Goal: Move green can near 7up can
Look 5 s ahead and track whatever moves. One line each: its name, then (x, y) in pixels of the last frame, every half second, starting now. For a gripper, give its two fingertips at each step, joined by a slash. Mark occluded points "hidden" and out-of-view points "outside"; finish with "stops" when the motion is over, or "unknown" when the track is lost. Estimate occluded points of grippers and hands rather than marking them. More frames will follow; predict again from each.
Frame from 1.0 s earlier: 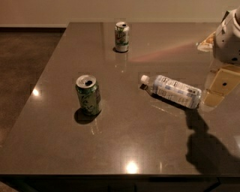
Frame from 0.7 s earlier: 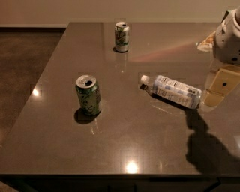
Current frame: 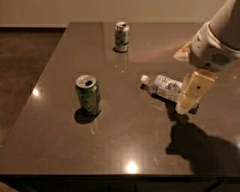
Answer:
green soda can: (89, 95) (89, 95) (89, 95) (89, 95) (89, 95) (89, 95) (89, 95) (88, 91) (87, 86) (94, 74) (101, 62)
robot gripper: (180, 111)/(175, 57) (154, 107)/(153, 57) (130, 102)/(133, 53) (113, 108)/(118, 59) (101, 113)/(106, 64) (91, 115)/(97, 69) (84, 113)/(89, 74) (82, 102)/(88, 73) (80, 92)/(86, 71) (87, 78)/(93, 61) (94, 65)/(100, 50)

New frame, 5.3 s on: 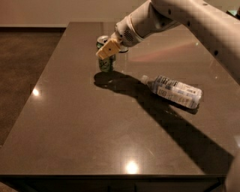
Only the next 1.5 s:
green soda can: (105, 54) (111, 51) (117, 47) (121, 45)
robot gripper: (98, 56)/(105, 44) (104, 52)/(110, 41) (109, 47)/(115, 38) (113, 45)/(118, 36)

